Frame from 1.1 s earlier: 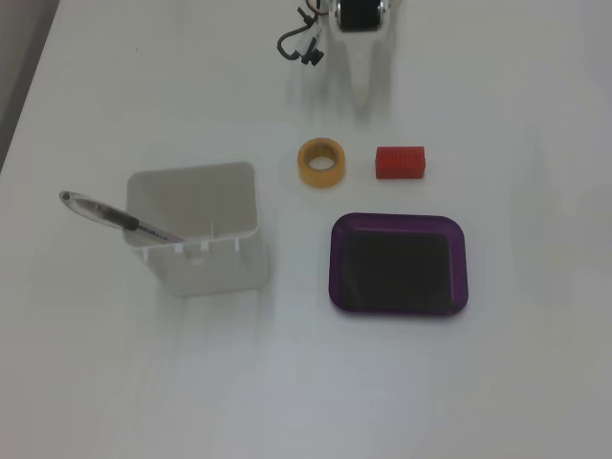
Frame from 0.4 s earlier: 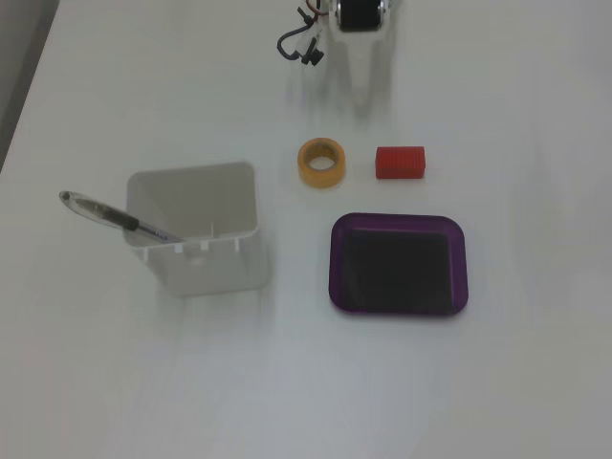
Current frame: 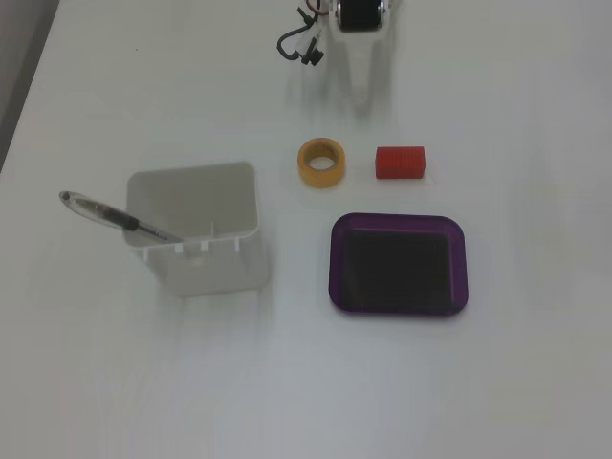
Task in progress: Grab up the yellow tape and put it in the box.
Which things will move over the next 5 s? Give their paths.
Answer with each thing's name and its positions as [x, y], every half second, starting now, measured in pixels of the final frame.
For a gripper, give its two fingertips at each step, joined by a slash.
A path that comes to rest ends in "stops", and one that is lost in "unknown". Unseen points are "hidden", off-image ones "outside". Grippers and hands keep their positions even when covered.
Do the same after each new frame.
yellow tape roll: [321, 163] [321, 163] [321, 163] [321, 163] [321, 163] [321, 163] [336, 166] [374, 175] [411, 185] [394, 216] [378, 248]
gripper: [357, 95]/[357, 95] [329, 85]/[329, 86] [308, 92]/[309, 100] [323, 124]/[325, 141] [334, 134]/[338, 149] [321, 132]/[323, 148] [320, 131]/[321, 137] [359, 121]/[359, 121] [405, 178]/[405, 178] [370, 241]/[370, 241] [368, 233]/[373, 249]

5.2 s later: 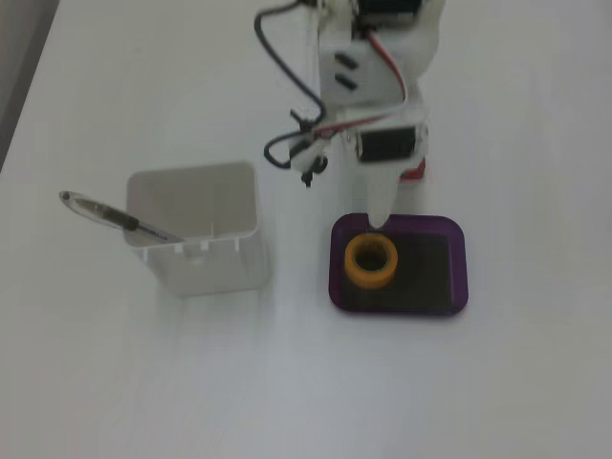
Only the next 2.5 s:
gripper: [372, 203]/[379, 219] [376, 36]/[382, 42] [364, 41]/[368, 49] [362, 83]/[361, 87] [362, 94]/[361, 101] [361, 93]/[361, 93]

